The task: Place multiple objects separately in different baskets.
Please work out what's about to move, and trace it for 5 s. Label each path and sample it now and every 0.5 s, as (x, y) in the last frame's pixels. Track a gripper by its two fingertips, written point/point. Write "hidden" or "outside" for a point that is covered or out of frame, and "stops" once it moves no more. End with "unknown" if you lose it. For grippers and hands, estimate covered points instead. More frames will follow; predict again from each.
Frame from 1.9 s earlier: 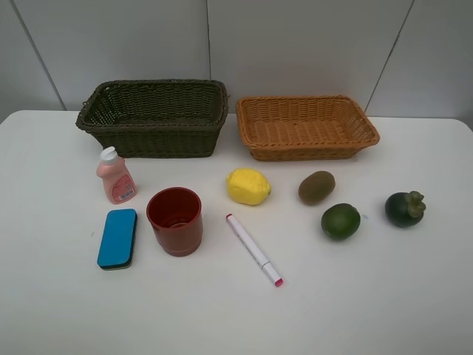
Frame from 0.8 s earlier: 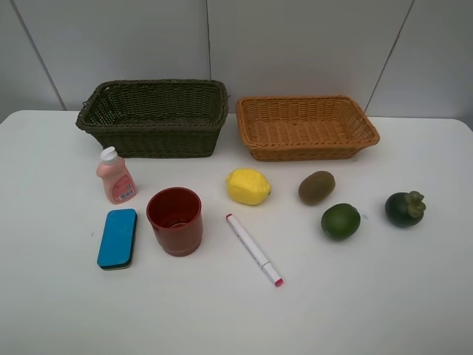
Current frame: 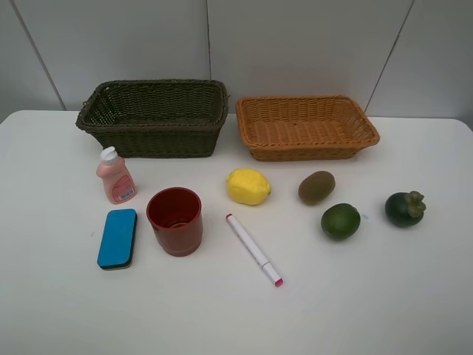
dark mangosteen: (405, 209) (405, 209) (405, 209) (405, 209) (405, 209) (405, 209) (405, 209) (405, 209) (404, 209) (403, 208) (396, 188)
black robot gripper: outside outside outside (429, 162)/(472, 163) (411, 180)/(462, 180) (390, 204)/(445, 204) (383, 212)/(435, 212) (380, 214)/(431, 214) (382, 214)/(427, 215) (387, 214)/(422, 215) (380, 194)/(414, 195)

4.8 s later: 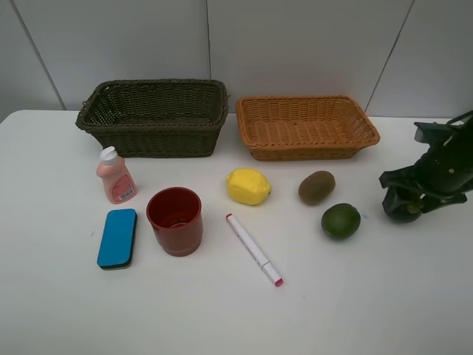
dark mangosteen: (404, 205) (386, 162) (368, 120) (354, 104) (346, 122) (341, 127) stops
black robot gripper: (387, 212)/(422, 212) (370, 168)/(403, 168) (354, 124)/(384, 124) (341, 108)/(370, 109) (334, 128)/(362, 128) (328, 134)/(362, 134) (324, 135)/(364, 135) (337, 110)/(381, 109) (337, 111)/(388, 117) (324, 164)/(376, 169) (320, 205)/(372, 206)

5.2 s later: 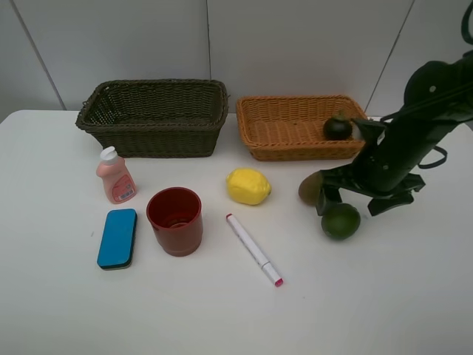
green lime: (341, 221) (341, 221) (342, 217) (343, 214) (345, 197) (350, 110) (329, 92) (311, 121) (304, 125) (298, 129) (294, 131)
black robot gripper: (321, 214)/(372, 214) (317, 226)/(369, 225) (319, 222)/(367, 222) (321, 218)/(364, 219) (324, 202)/(364, 204) (327, 117)/(370, 117) (310, 98)/(346, 95) (295, 127)/(327, 126) (292, 128)/(328, 128) (289, 130)/(328, 130) (290, 124)/(332, 122)

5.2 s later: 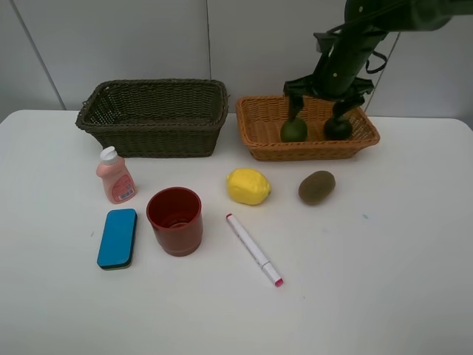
brown kiwi: (317, 188) (317, 188) (317, 188) (317, 188) (316, 188) (314, 188) (316, 185) (325, 165) (330, 118) (319, 83) (312, 94)
black robot gripper: (291, 120)/(335, 118) (307, 118)/(358, 117) (300, 152)/(353, 162) (293, 177)/(342, 189) (295, 183)/(338, 193) (296, 188)/(333, 197) (298, 188)/(333, 195) (306, 169)/(343, 176) (311, 123)/(349, 128) (303, 89)/(338, 91) (298, 99)/(329, 98)

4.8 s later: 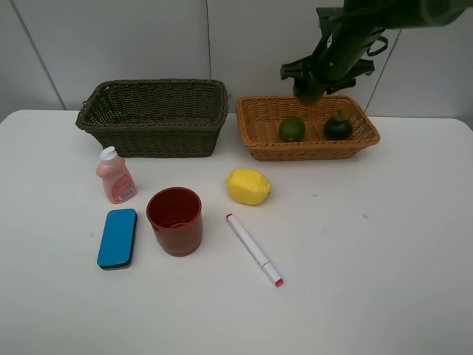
brown kiwi: (310, 89) (315, 101) (314, 101) (313, 115) (314, 121) stops
black robot gripper: (296, 94)/(327, 94) (303, 107)/(332, 105) (302, 107)/(332, 104) (298, 109)/(337, 107) (295, 106)/(339, 103) (291, 96)/(338, 85) (273, 127)/(310, 102) (244, 161)/(274, 132) (234, 181)/(261, 151) (230, 197)/(257, 167) (234, 201)/(260, 171)

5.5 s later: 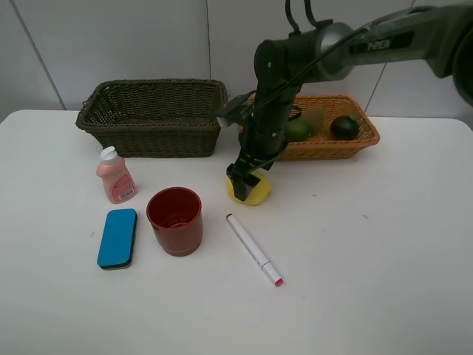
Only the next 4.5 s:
yellow lemon: (248, 186) (248, 186) (249, 186) (251, 186) (251, 186) (252, 181) (254, 161) (260, 125) (275, 73) (275, 74)
black robot gripper: (242, 200)/(266, 171) (241, 203)/(265, 173) (241, 204)/(264, 175) (245, 205)/(262, 178) (245, 206)/(262, 179) (245, 201)/(262, 174) (248, 183)/(265, 155) (251, 147)/(272, 119) (262, 92)/(287, 72) (262, 91)/(287, 75)

